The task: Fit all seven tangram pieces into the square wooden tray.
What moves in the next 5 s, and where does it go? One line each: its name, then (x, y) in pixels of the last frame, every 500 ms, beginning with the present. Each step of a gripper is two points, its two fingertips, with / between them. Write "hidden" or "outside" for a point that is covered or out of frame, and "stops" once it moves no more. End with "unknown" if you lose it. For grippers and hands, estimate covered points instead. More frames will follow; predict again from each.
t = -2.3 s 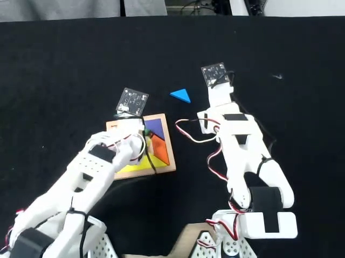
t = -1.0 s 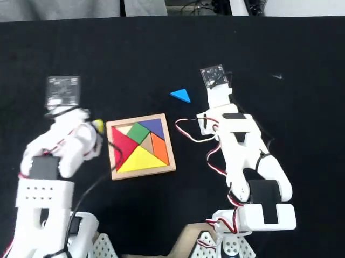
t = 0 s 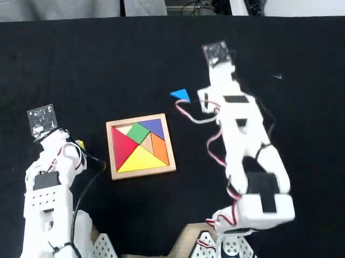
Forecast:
blue triangle piece: (182, 95) (183, 101) (185, 107) (187, 112) (187, 112) (187, 114) (180, 126) (179, 128) stops
right gripper: (208, 98)/(213, 97) (202, 101)/(207, 99) (197, 105)/(201, 102) (205, 111)/(208, 107) (206, 101)/(210, 97) (194, 111)/(198, 107) (187, 127)/(188, 121) (185, 131)/(186, 124) (185, 133)/(185, 124) stops

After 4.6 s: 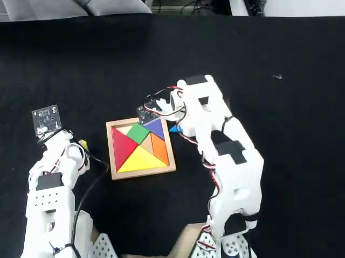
blue triangle piece: (179, 128) (179, 129) (180, 130) (179, 130) (178, 131) (177, 132) (176, 132) (162, 131) (144, 130) (130, 129) (124, 128)
left gripper: (85, 142)/(80, 143) (85, 142)/(80, 143) (85, 142)/(80, 143) (85, 142)/(80, 143) (85, 142)/(80, 143) (85, 142)/(80, 143) (85, 142)/(80, 143) (70, 144)/(65, 146) (60, 145)/(56, 147) (61, 145)/(57, 147) (69, 143)/(65, 145)
right gripper: (185, 135)/(184, 124) (185, 135)/(184, 124) (184, 135)/(184, 124) (182, 136)/(181, 125) (181, 136)/(180, 125) (178, 137)/(177, 126) (177, 137)/(176, 127) (162, 136)/(162, 126) (144, 135)/(144, 125) (131, 134)/(130, 124) (126, 130)/(125, 120)

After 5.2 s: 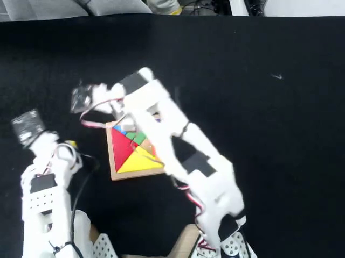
blue triangle piece: (123, 128) (123, 128) (123, 128) (126, 127) (132, 126) stops
left gripper: (74, 142)/(70, 144) (89, 146)/(84, 147) (103, 143)/(98, 144) (112, 139)/(108, 139) (118, 134)/(114, 134) (65, 115)/(60, 115) (18, 113)/(14, 112) (0, 180)/(0, 180) (15, 142)/(9, 142) (60, 110)/(57, 109) (99, 145)/(95, 146)
right gripper: (126, 128)/(125, 118) (182, 106)/(190, 99) (201, 131)/(207, 128) (209, 145)/(215, 144) (209, 149)/(215, 148) (224, 128)/(230, 127) (241, 123)/(247, 121) (271, 179)/(277, 178) (257, 137)/(262, 136) (230, 99)/(234, 98) (216, 132)/(221, 131)

